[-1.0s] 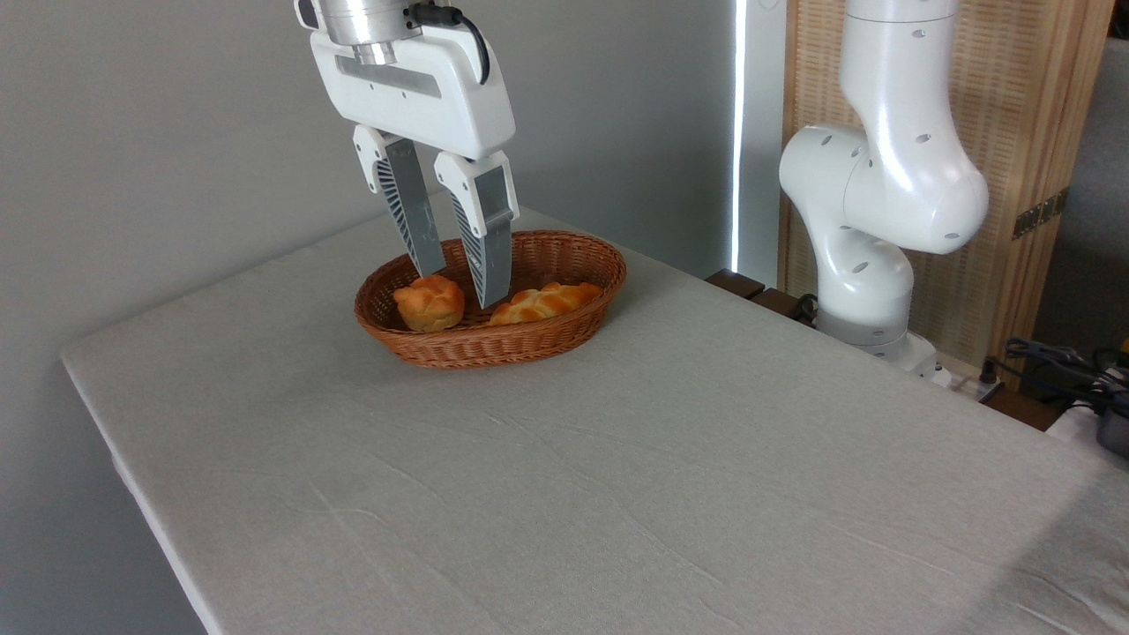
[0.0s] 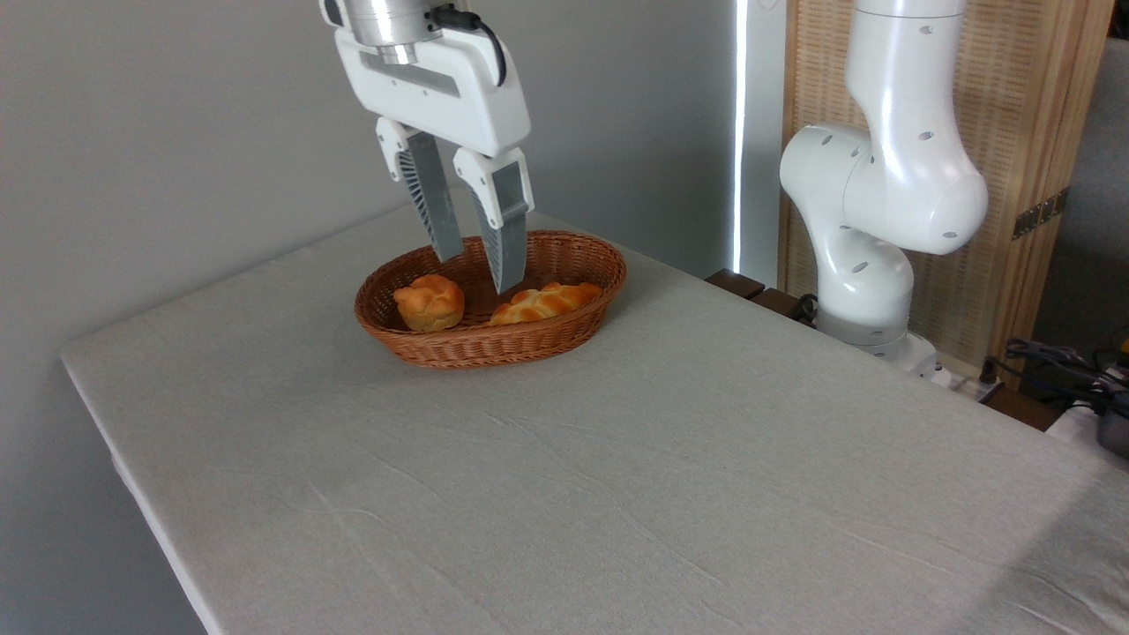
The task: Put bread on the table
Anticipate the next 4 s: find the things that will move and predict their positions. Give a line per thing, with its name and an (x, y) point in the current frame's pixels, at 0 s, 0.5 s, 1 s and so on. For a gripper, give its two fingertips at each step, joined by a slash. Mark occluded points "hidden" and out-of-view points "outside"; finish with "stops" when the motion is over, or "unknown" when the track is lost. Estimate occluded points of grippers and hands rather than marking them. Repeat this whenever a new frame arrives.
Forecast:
round orange bread bun: (429, 303) (429, 303) (429, 303) (429, 303) (426, 290) (420, 333) (415, 390) (424, 407) (430, 418)
robot gripper: (450, 258)/(506, 289) (436, 238)/(455, 275) (422, 279)/(432, 317) (423, 289)/(429, 314) (418, 273)/(424, 299) (412, 314)/(420, 343) (407, 369)/(416, 402) (405, 370)/(419, 412) (404, 370)/(420, 418)

